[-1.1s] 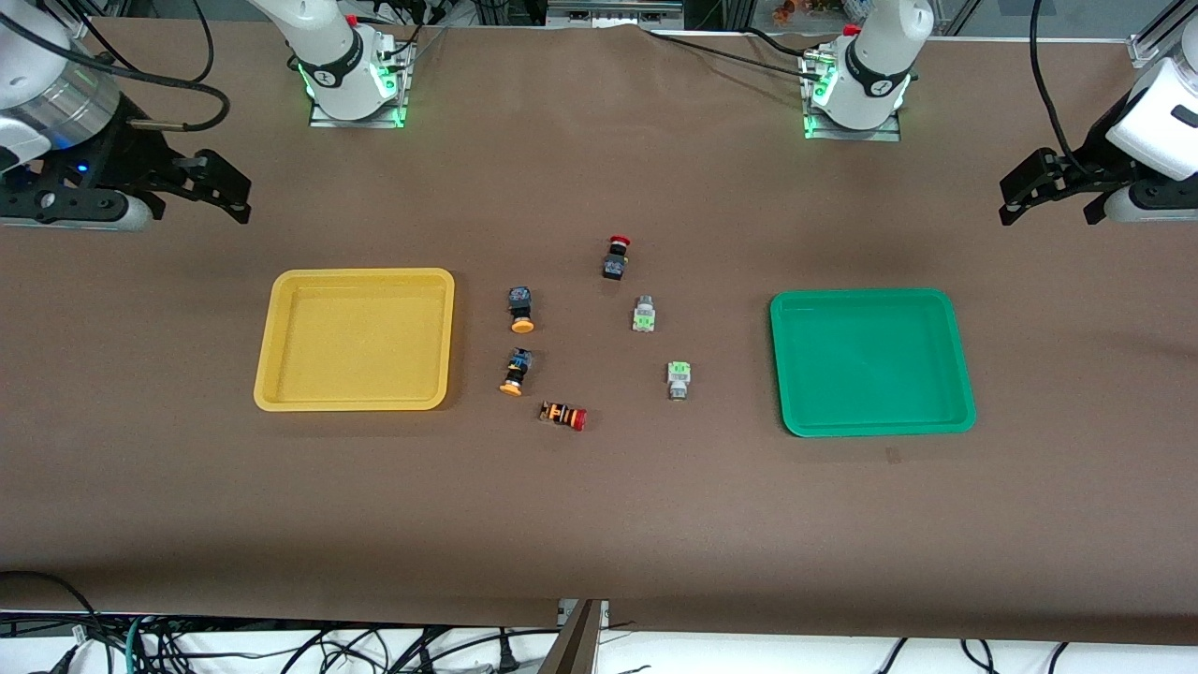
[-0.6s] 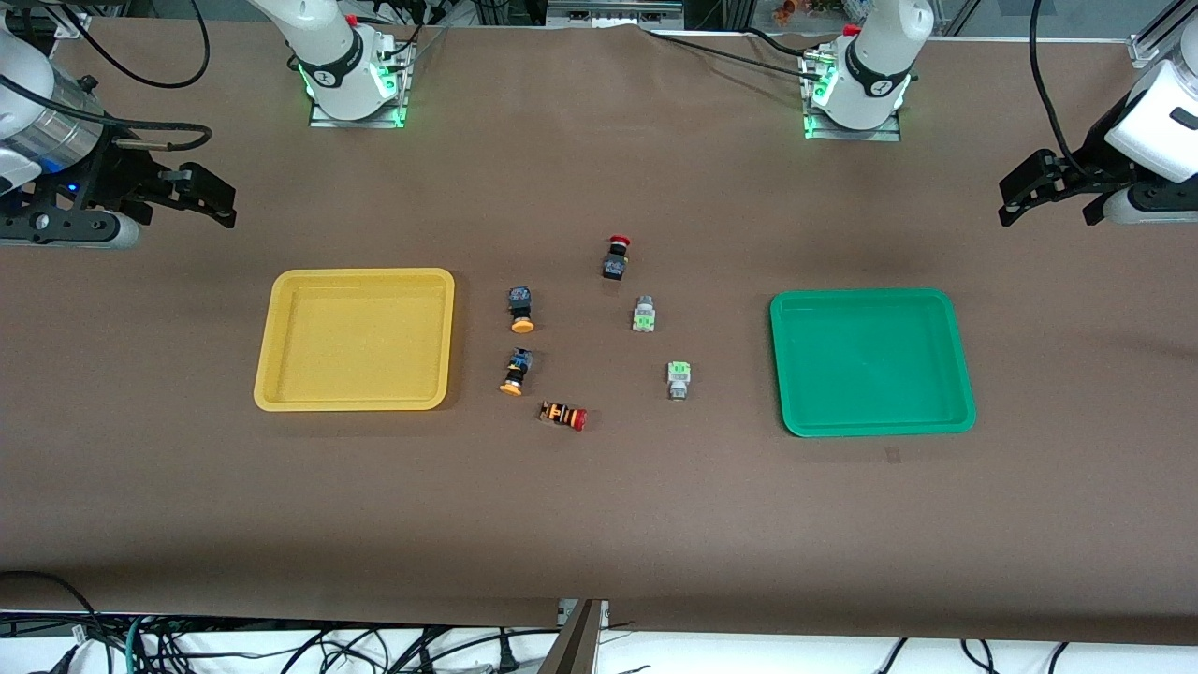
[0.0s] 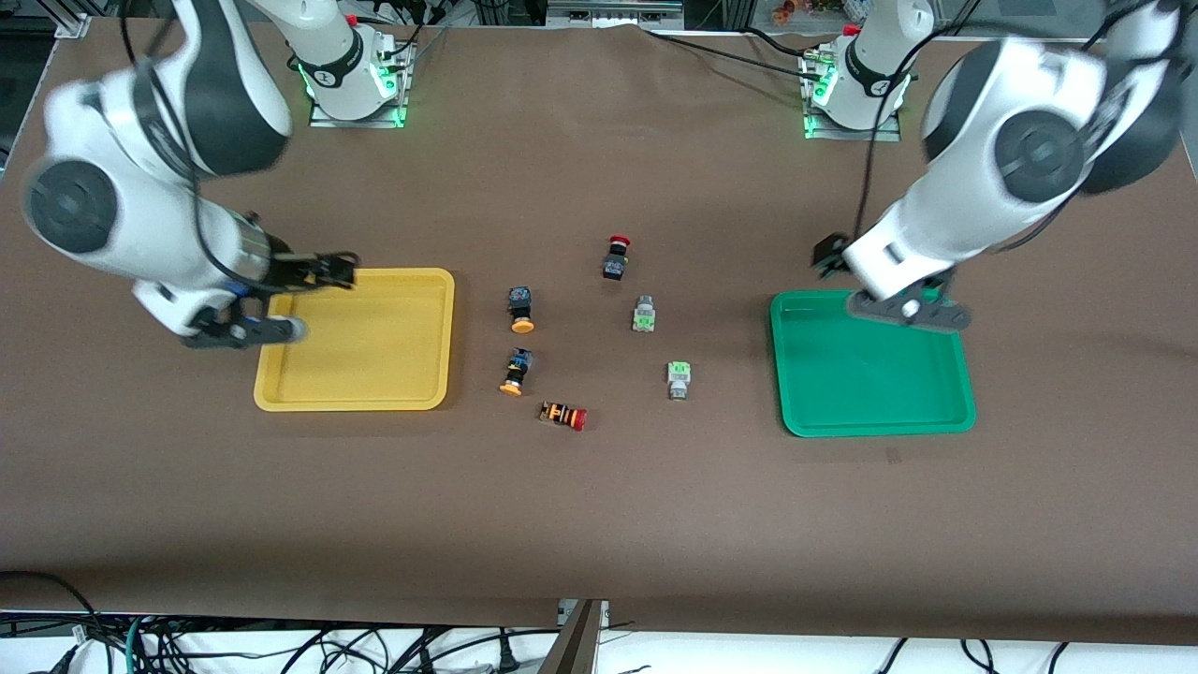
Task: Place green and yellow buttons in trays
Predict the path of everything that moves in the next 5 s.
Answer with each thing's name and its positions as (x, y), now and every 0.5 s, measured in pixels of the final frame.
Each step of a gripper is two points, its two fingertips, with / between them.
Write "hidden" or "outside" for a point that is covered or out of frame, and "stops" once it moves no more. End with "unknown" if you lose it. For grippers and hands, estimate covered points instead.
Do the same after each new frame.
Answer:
yellow-capped black button: (520, 309) (520, 309) (520, 309) (503, 311) (436, 318) (388, 322) (362, 323) (337, 324) stops
yellow-capped black button: (515, 371) (515, 371) (515, 371) (515, 371) (515, 371) (515, 371) (515, 371) (515, 371) (515, 371) (515, 371) (472, 368)
green and grey button: (678, 380) (678, 380) hidden hidden hidden hidden hidden (822, 373) stops
robot's left gripper: (825, 273)/(889, 284) (690, 372)/(743, 384) (662, 374)/(709, 388) (671, 382)/(692, 389) (765, 367)/(789, 371) (817, 373)/(839, 376) (759, 346)/(812, 353) (629, 319)/(676, 325) (620, 311)/(658, 317) (658, 324)/(680, 326) (826, 342)/(851, 346)
robot's right gripper: (288, 288)/(350, 284) (436, 318)/(487, 318) (485, 312)/(532, 311) (504, 314)/(541, 312) (478, 319)/(499, 318) (342, 324)/(363, 325) (341, 328)/(381, 331) (465, 336)/(511, 353) (489, 354)/(529, 375) (509, 362)/(530, 372) (483, 361)/(500, 366)

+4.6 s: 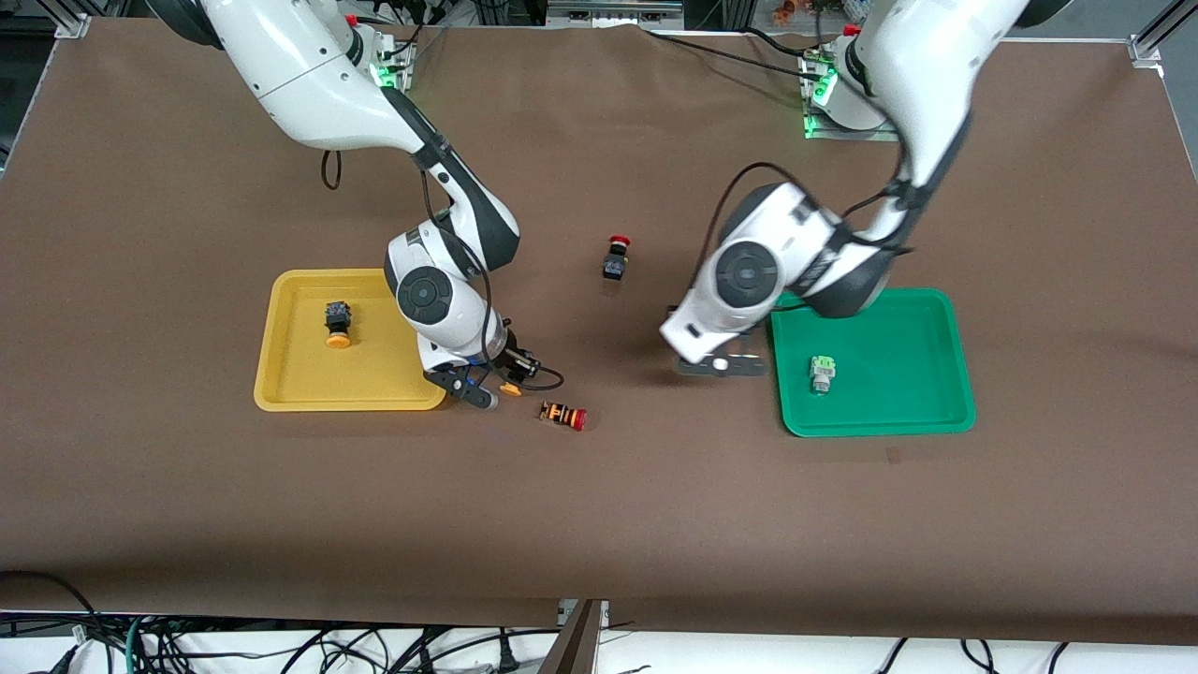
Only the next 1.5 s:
yellow-capped black button: (515, 371) (455, 365) (389, 341) (389, 337)
robot's left gripper: (698, 325)/(722, 326) (865, 351)/(889, 356) (886, 377)/(907, 384) (906, 373)/(964, 390)
robot's right gripper: (512, 363)/(529, 372) (438, 357)/(456, 359) (370, 336)/(396, 336) (268, 309)/(329, 310)

